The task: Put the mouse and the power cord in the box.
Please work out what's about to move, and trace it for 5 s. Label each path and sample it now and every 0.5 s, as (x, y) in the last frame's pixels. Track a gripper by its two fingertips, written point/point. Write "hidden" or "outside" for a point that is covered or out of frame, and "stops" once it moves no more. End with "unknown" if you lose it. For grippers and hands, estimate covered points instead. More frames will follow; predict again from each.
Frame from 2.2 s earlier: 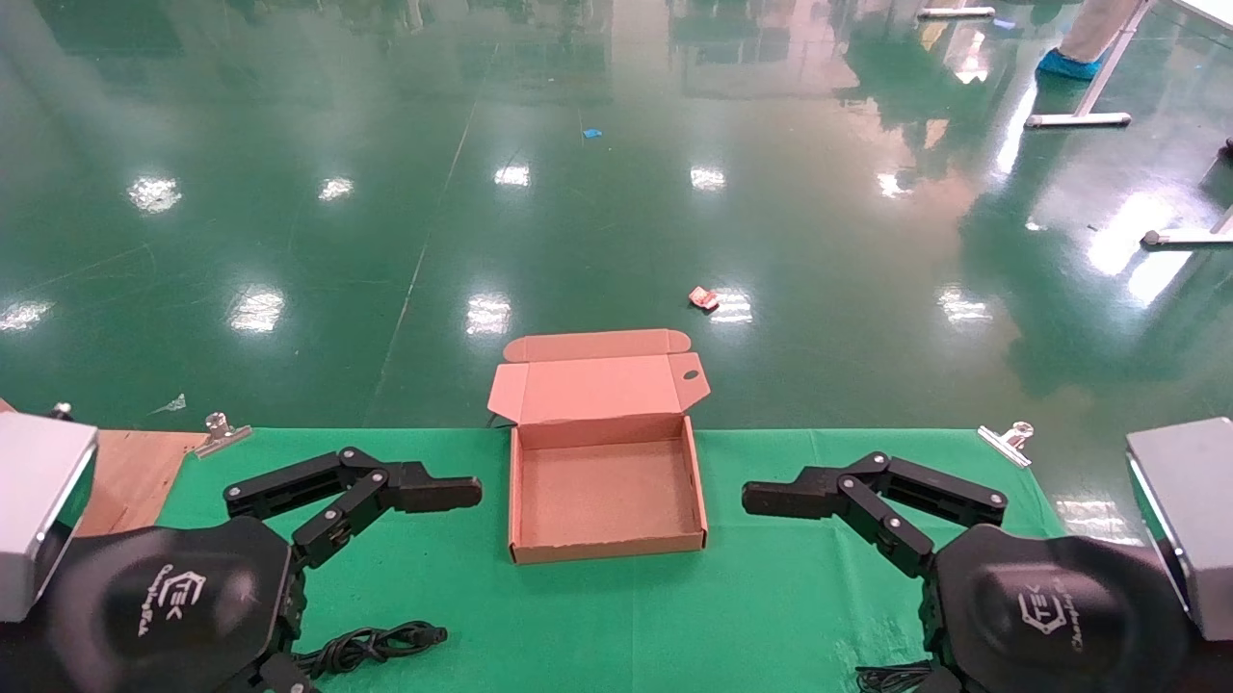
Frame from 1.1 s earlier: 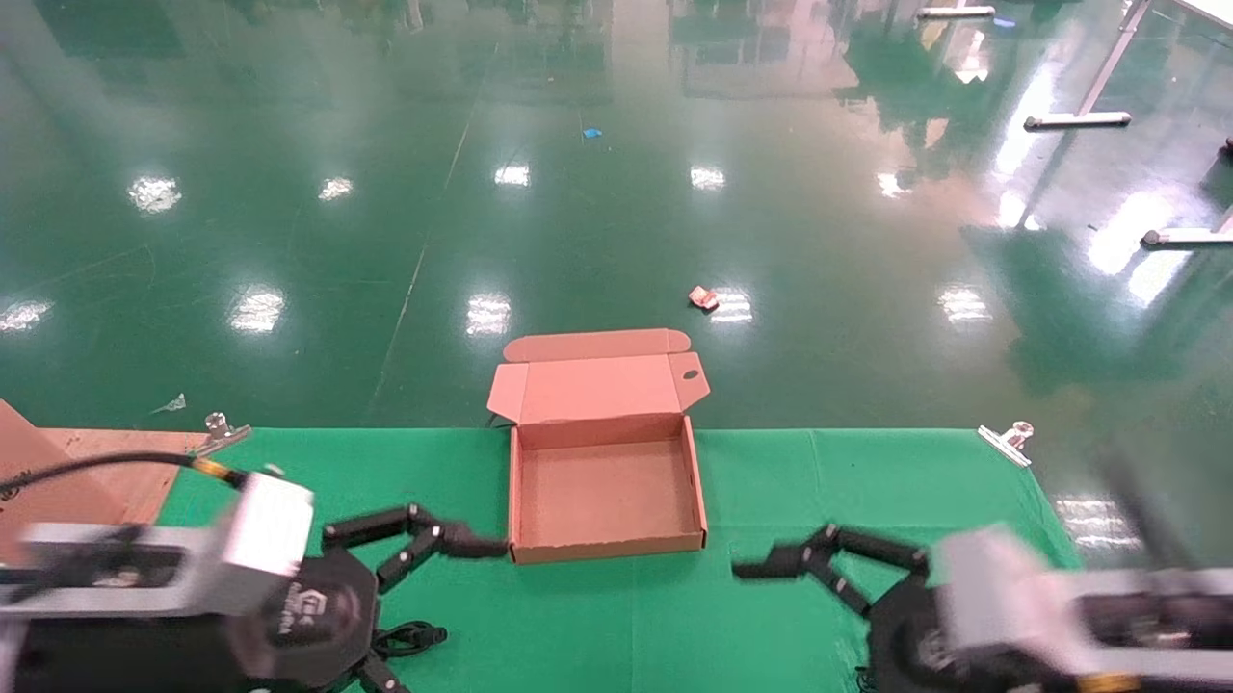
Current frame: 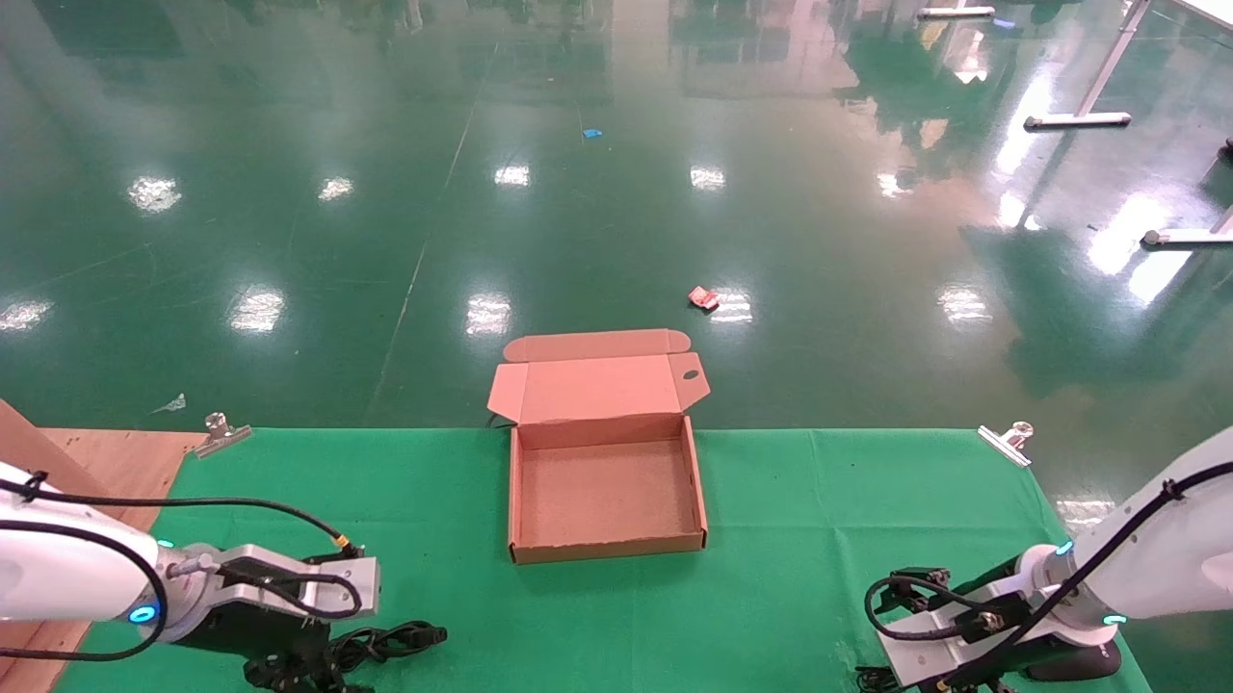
black bundled power cord: (366, 649) (366, 651) (366, 654) (366, 656) (396, 562) (425, 468) (461, 385) (521, 349) (578, 348) (613, 464) (599, 473)
black wired mouse: (898, 689) (898, 689) (898, 689) (898, 689) (839, 599) (781, 509) (736, 435) (746, 427) (751, 434) (749, 493) (763, 512)
robot's left gripper: (362, 682)/(374, 602) (345, 683)/(357, 604) (342, 686)/(353, 619) (343, 679)/(349, 642) (347, 665)/(351, 646) (368, 565)/(372, 548) (439, 394)/(443, 377) (499, 335)/(504, 318) (560, 362)/(563, 347) (587, 450)/(590, 436) (582, 467)/(585, 453)
robot's right gripper: outside/(879, 638) outside/(890, 640) outside/(894, 644) outside/(897, 668) (903, 681)/(898, 669) (856, 575)/(853, 566) (763, 403)/(760, 395) (732, 354)/(730, 345) (745, 393)/(742, 384) (760, 440)/(758, 432) (756, 458)/(753, 450)

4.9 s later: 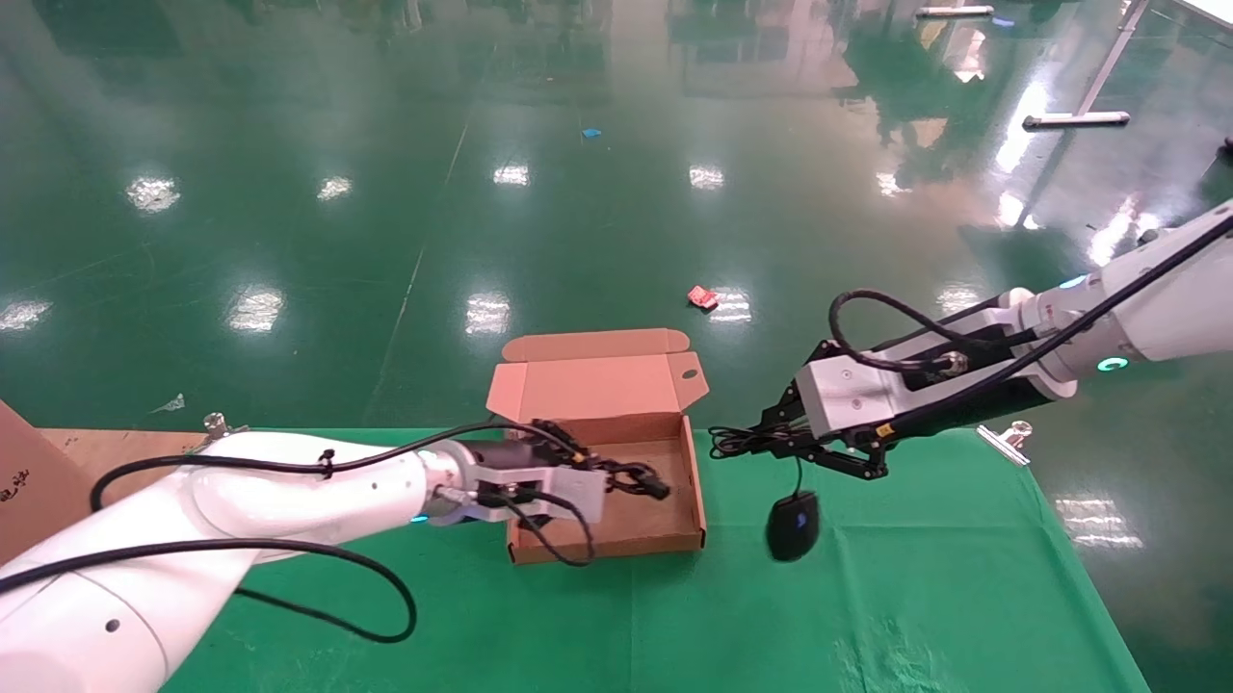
black bundled power cord: (599, 474) (607, 489) (613, 500) stops
black wired mouse: (784, 510) (749, 508) (706, 479) (649, 454) (637, 464) stops
robot's left gripper: (583, 464)/(586, 451) (583, 469)/(587, 449) (545, 447)/(552, 406) (451, 479)/(463, 411) (408, 524)/(419, 446) (409, 528)/(420, 449) (424, 528)/(431, 448) (473, 527)/(466, 439) (496, 532)/(480, 432) (489, 572)/(475, 448) (458, 685)/(461, 510)
robot's right gripper: (759, 456)/(756, 448) (733, 459)/(730, 451) (676, 425)/(673, 418) (618, 403)/(615, 396) (607, 453)/(605, 447) (610, 472)/(608, 462) (610, 493)/(603, 465) (597, 548)/(602, 482) (608, 572)/(629, 480) (662, 608)/(684, 489) outside/(755, 545)

